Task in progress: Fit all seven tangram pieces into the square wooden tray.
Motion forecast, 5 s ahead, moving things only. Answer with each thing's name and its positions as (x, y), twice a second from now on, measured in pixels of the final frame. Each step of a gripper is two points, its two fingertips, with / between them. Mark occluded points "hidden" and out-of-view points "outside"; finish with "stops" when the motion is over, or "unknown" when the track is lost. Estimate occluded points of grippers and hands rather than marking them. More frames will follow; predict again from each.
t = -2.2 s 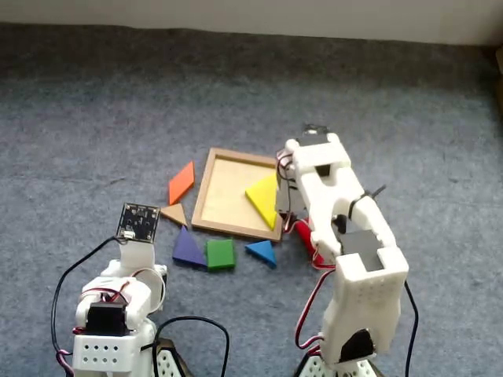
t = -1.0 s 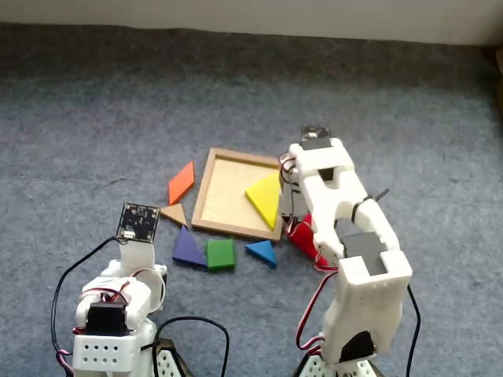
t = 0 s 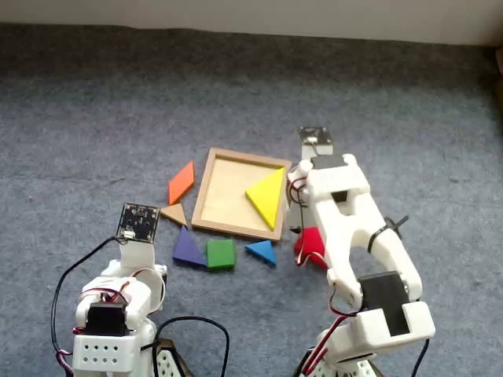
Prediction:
right gripper: (298, 233)/(340, 231) (297, 245)/(337, 236) (290, 250)/(332, 240) (288, 249)/(330, 238) (290, 248)/(332, 237) (291, 247)/(332, 236) (294, 247)/(333, 236) (300, 245)/(336, 235) (302, 251)/(337, 240) (302, 260)/(338, 248) (298, 257)/(336, 245)

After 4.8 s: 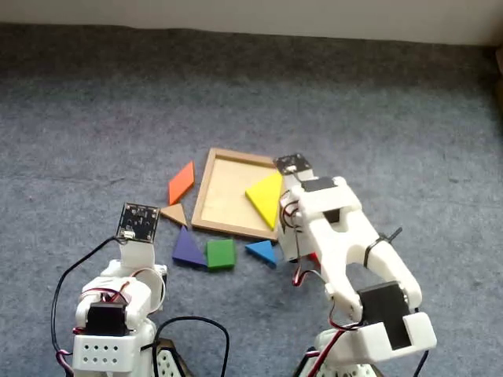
large red triangle: (321, 247) (321, 247) (321, 247) (321, 247) (321, 247) (323, 244) (321, 225) hidden hidden hidden hidden
right gripper: (298, 261)/(336, 248) (297, 252)/(336, 241) (296, 253)/(335, 242) (297, 252)/(334, 243) (301, 251)/(333, 242) (304, 248)/(332, 239) (306, 231)/(332, 219) (283, 225)/(304, 207) (260, 205)/(275, 181) (249, 195)/(263, 170) (244, 183)/(258, 160)

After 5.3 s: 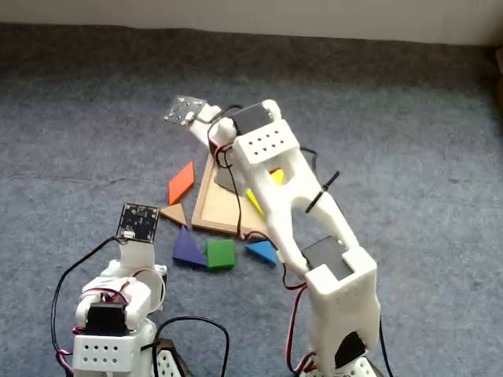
large red triangle: (258, 162) hidden hidden (249, 171) stops
right gripper: (241, 177)/(257, 154) (237, 180)/(257, 161) (238, 183)/(261, 166) (244, 189)/(268, 172) (239, 209)/(267, 193) (223, 234)/(253, 223) (216, 246)/(248, 236) (212, 255)/(245, 245) (210, 261)/(242, 252) (218, 255)/(244, 247) (224, 239)/(249, 228)

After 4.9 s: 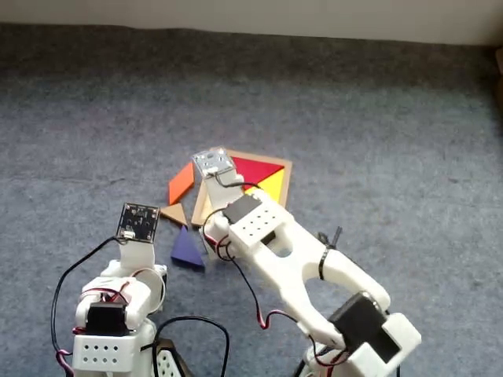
small blue triangle: (265, 251) (265, 251) (265, 251) (265, 251) (265, 251) (265, 251) (265, 251) (265, 251) (262, 251) (256, 249) (251, 249)
right gripper: (221, 244)/(246, 234) (235, 216)/(259, 203) (230, 214)/(253, 200) (234, 209)/(260, 194) (236, 207)/(263, 192) (246, 230)/(273, 214) (256, 254)/(282, 238) (256, 259)/(279, 242) (256, 259)/(275, 245) (257, 247)/(275, 233) (257, 237)/(278, 222)

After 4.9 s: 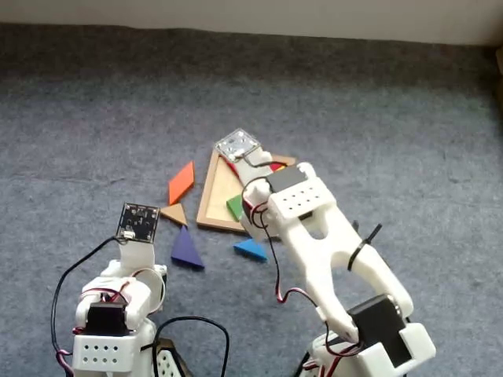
right gripper: (259, 232)/(279, 217) (251, 258)/(272, 242) (248, 265)/(267, 246) (243, 260)/(261, 240) (238, 261)/(256, 242) (241, 259)/(255, 242) (246, 248)/(260, 231) (251, 236)/(266, 220) (256, 227)/(271, 211) (257, 229)/(272, 212) (262, 226)/(278, 206)

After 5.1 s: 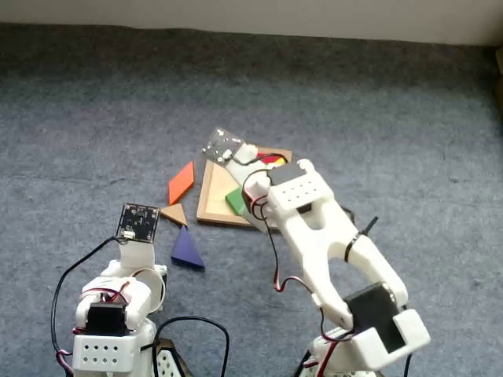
left gripper: (145, 276)/(156, 278) (145, 276)/(156, 278) (145, 276)/(156, 278) (145, 276)/(156, 278) (140, 270)/(152, 272) (120, 245)/(133, 249) (105, 216)/(122, 220) (129, 211)/(153, 212) (153, 216)/(185, 213) (156, 212)/(187, 209) (157, 211)/(187, 209)
right gripper: (263, 225)/(280, 204) (270, 242)/(290, 224) (270, 231)/(291, 216) (281, 240)/(297, 233) (293, 248)/(305, 244) (299, 250)/(311, 247) (302, 256)/(314, 253) stops

